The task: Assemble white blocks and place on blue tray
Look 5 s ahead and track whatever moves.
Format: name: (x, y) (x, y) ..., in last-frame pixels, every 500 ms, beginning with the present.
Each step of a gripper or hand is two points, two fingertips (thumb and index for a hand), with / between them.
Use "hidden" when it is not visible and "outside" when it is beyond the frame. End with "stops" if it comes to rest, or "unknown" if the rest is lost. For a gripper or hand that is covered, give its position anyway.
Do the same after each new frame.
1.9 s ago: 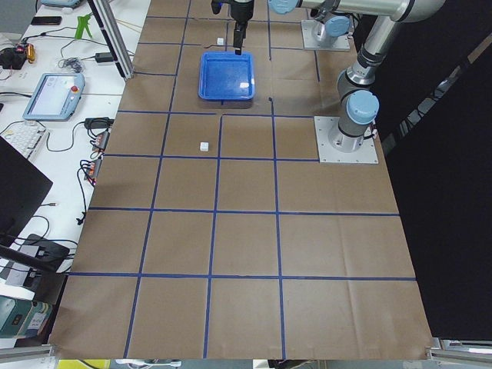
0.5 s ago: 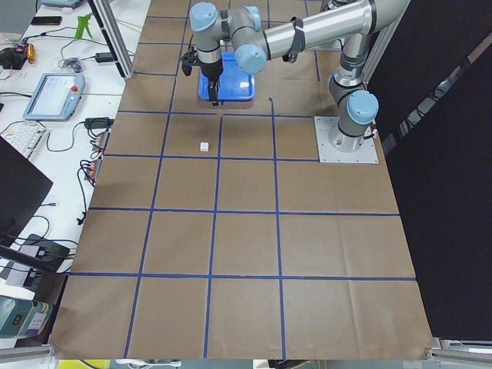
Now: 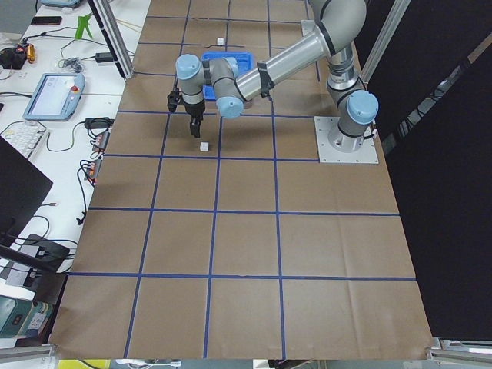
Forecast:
white block: (204, 146) (204, 146) (204, 146) (204, 146) (204, 146) (203, 146) (203, 146) (204, 126) (213, 100) (228, 75) (228, 77)
robot's left gripper: (198, 136)/(201, 120) (196, 151)/(199, 135) (202, 154)/(204, 138) (208, 158)/(209, 143) (208, 157)/(209, 145) (208, 154)/(208, 148) (208, 152)/(208, 146) (209, 137)/(210, 131) (215, 99)/(218, 94) (227, 80)/(232, 77) (226, 80)/(232, 79)
robot's right gripper: outside outside outside outside (226, 18)/(210, 16) (229, 33)/(213, 32) (230, 38)/(215, 37) (231, 41)/(216, 40) (229, 43)/(218, 43) (226, 43)/(220, 43) (222, 40)/(216, 40)

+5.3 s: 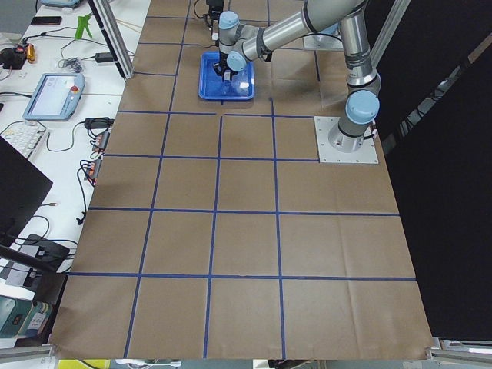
white block: (215, 36) (212, 38) (210, 39) (209, 41) (211, 46) (218, 54) (222, 61) (227, 68) (229, 72) stops
robot's left gripper: (224, 82)/(231, 81) (224, 80)/(234, 80) (223, 67)/(241, 65) (235, 56)/(253, 49) (238, 53)/(253, 43) (238, 52)/(246, 39) stops
robot's right gripper: (219, 39)/(214, 38) (216, 41)/(210, 40) (215, 41)/(209, 41) (212, 43)/(206, 42) (215, 47)/(209, 47) (227, 56)/(220, 56) (232, 65)/(225, 64) (233, 71)/(226, 71) stops

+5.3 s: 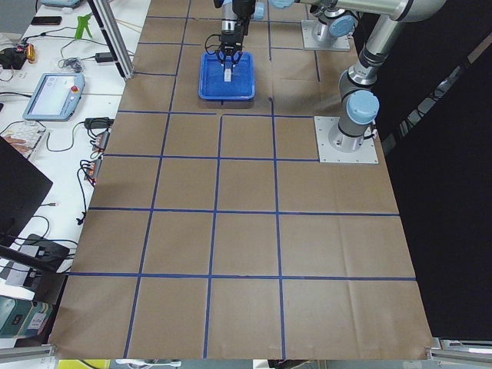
human hand: (12, 152)/(27, 148) (12, 152)/(27, 148) outside outside outside outside outside outside (12, 153)/(27, 149) (11, 148)/(25, 144) (10, 142)/(22, 137)

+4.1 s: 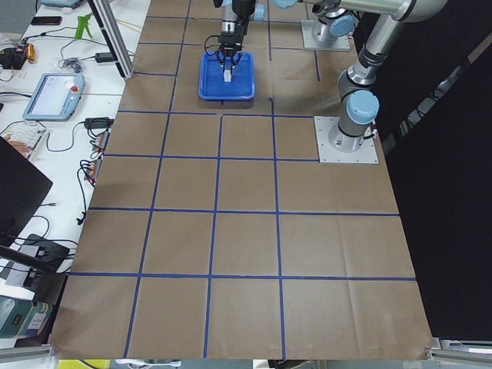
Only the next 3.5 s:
human hand: (12, 153)/(27, 149) (11, 147)/(24, 142) (10, 141)/(22, 136) outside outside outside outside outside
robot's right gripper: (232, 75)/(225, 75) (232, 76)/(225, 75) (235, 74)/(222, 73) (234, 65)/(218, 63) (234, 42)/(221, 37) (237, 17)/(232, 8) outside outside

